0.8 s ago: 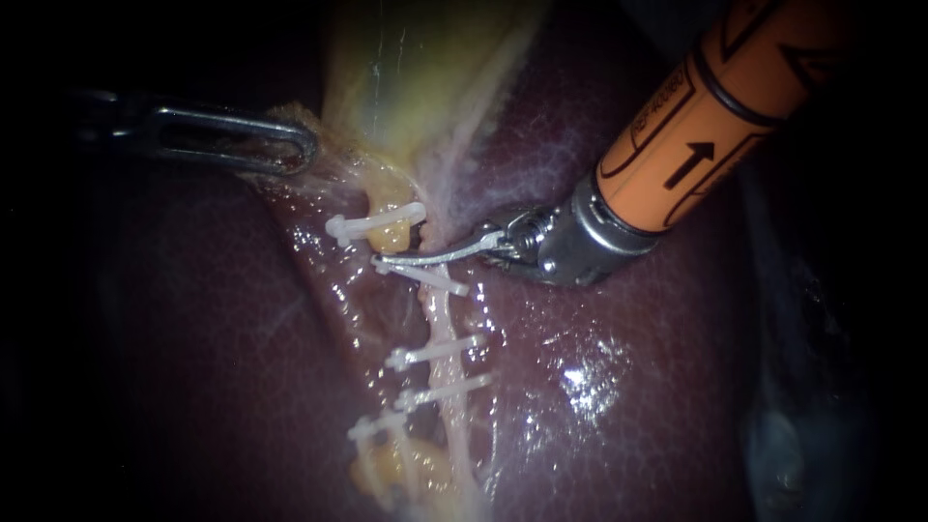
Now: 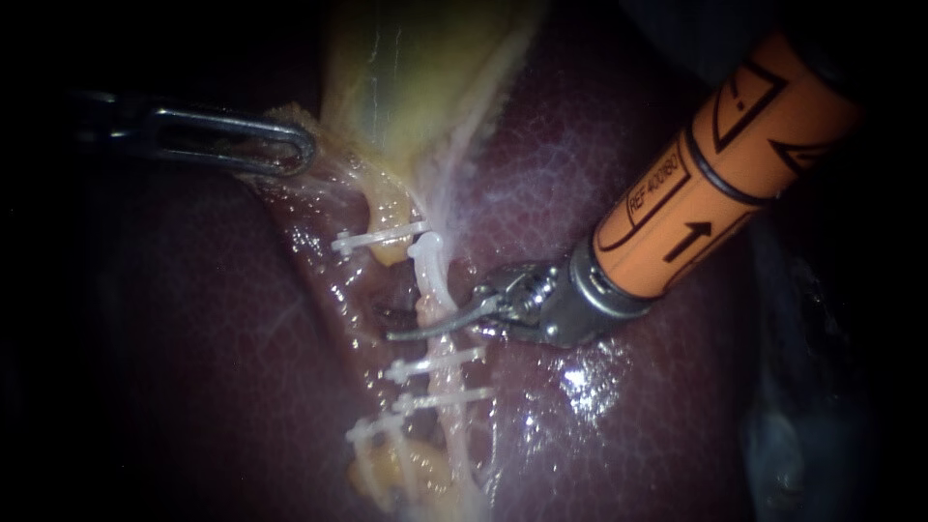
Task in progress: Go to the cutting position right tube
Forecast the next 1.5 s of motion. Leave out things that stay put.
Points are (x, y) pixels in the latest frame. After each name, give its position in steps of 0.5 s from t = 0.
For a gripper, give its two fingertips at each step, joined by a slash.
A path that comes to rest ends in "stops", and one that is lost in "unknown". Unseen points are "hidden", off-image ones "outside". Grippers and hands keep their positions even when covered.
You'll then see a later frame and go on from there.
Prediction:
white surgical clip: (432, 273) (438, 284) (426, 293) (410, 280)
white surgical clip: (434, 362) (438, 371) (432, 367) (413, 358)
pale pink tube: (441, 341) (442, 347) (441, 342) (420, 336)
right gripper: (387, 336)/(390, 338) (387, 352)/(390, 354) (380, 374)/(396, 383) (339, 319)/(360, 342)

